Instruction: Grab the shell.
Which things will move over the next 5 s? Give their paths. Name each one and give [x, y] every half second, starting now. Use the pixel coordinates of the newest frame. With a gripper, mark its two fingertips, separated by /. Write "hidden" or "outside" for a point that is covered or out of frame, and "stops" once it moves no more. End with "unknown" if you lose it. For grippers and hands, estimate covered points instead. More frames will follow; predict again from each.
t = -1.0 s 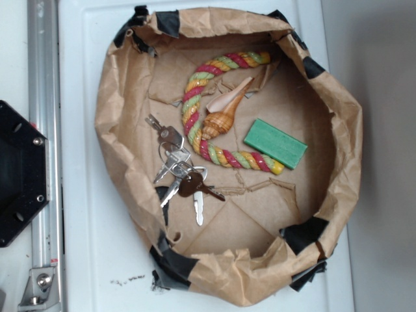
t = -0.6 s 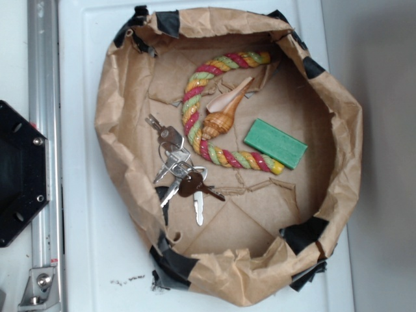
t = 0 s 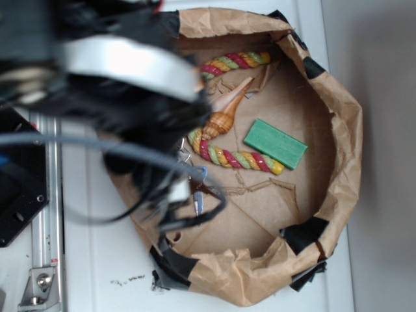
orange spiral seashell: [225, 111] hidden hidden hidden hidden hidden hidden hidden [239, 135] hidden hidden
multicolored twisted rope: [222, 114] [222, 114] [224, 114] [224, 114] [224, 114] [218, 118] [213, 122] hidden [213, 122] [215, 122] [216, 122]
green rectangular block: [275, 144] [275, 144] [277, 144] [277, 144] [277, 144] hidden hidden hidden [277, 153] [278, 154] [281, 157]
black robot gripper: [170, 182]/[156, 107] [219, 156]/[205, 91] [242, 148]/[224, 91] [238, 150]/[221, 93] [237, 151]/[220, 95] [239, 170]/[225, 98] [242, 189]/[231, 101] [230, 194]/[221, 116] [212, 171]/[205, 104] [226, 171]/[224, 111] [231, 174]/[234, 116]

